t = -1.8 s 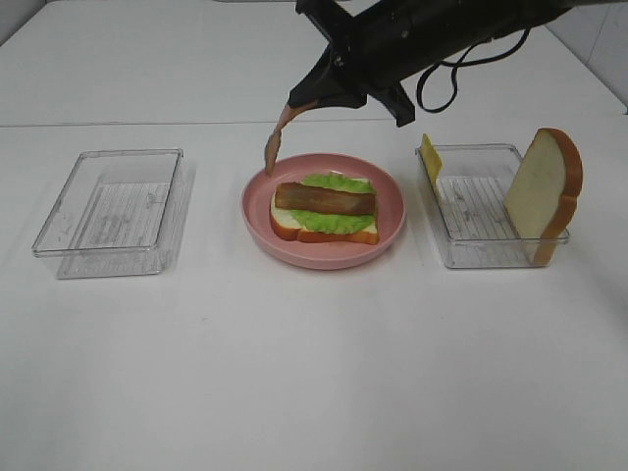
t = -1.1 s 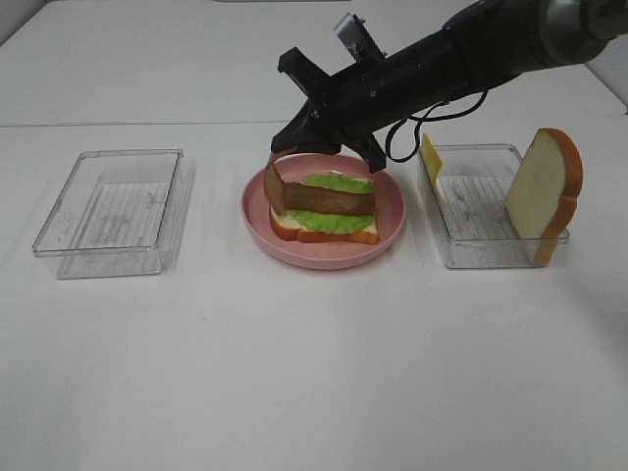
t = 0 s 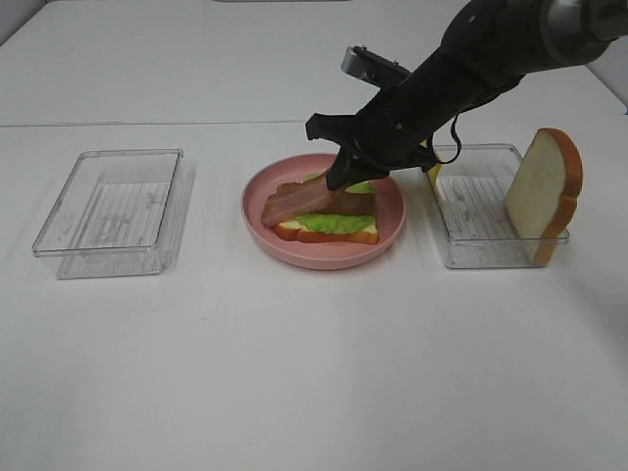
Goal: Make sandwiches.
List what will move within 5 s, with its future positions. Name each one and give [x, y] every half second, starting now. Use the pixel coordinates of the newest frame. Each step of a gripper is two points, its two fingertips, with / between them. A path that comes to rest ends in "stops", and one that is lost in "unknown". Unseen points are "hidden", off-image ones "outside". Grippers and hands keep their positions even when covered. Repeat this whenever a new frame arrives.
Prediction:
bacon strip: [301, 199] [316, 198] [325, 199] stops
black robot gripper: [328, 184]/[333, 188] [333, 180]/[355, 182] [322, 152]/[378, 156] [344, 100]/[426, 106] [375, 101]/[459, 108] [394, 141]/[471, 149] [399, 163]/[474, 168] [401, 165]/[471, 169] [414, 165]/[459, 167] [429, 166]/[446, 166] [434, 166]/[441, 165]

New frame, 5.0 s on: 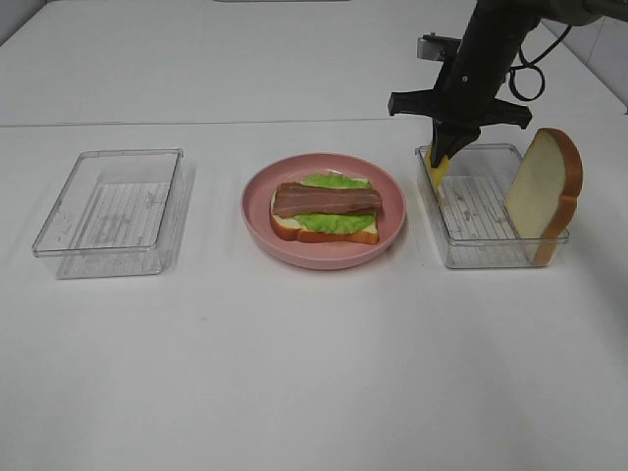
yellow cheese slice: [437, 170] [437, 119] [396, 138] [356, 158] [315, 178] [328, 187] [331, 193] [332, 198] stops
black robot gripper: [434, 166]/[441, 165] [435, 104]/[442, 102] [396, 126]/[403, 126] [358, 148]/[364, 149] [319, 170]/[326, 173] [315, 172]/[359, 181] [340, 129]/[402, 136] [373, 74]/[449, 78] outside [532, 101]/[626, 108] [521, 148]/[608, 147]

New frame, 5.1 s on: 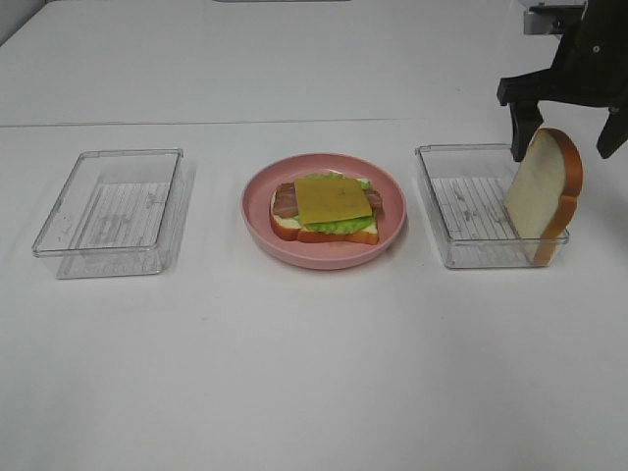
white bread slice: [543, 195] [543, 196] [542, 181] [539, 156] [507, 144] [430, 153] [352, 162] [309, 171] [317, 183] [324, 191] [325, 192]
black robot gripper: [518, 160]/[603, 157] [526, 182]/[584, 175] [530, 174]/[574, 165] [532, 146]/[571, 137] [503, 133]/[539, 125] [428, 141]/[463, 139] [354, 149]/[388, 153] [310, 158]/[348, 167] [311, 166]/[363, 182] [341, 161]/[398, 176] [406, 151]/[473, 161]

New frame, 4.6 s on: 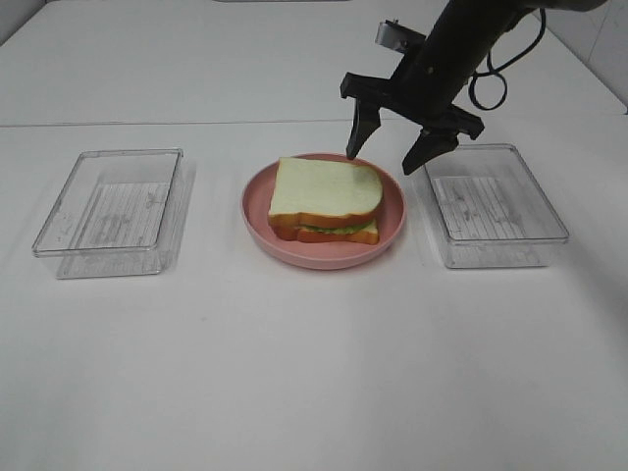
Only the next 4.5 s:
black robot gripper: [350, 158]/[407, 173] [419, 149]/[490, 158] [488, 140]/[573, 143] [530, 134]/[622, 134] outside outside outside outside outside outside

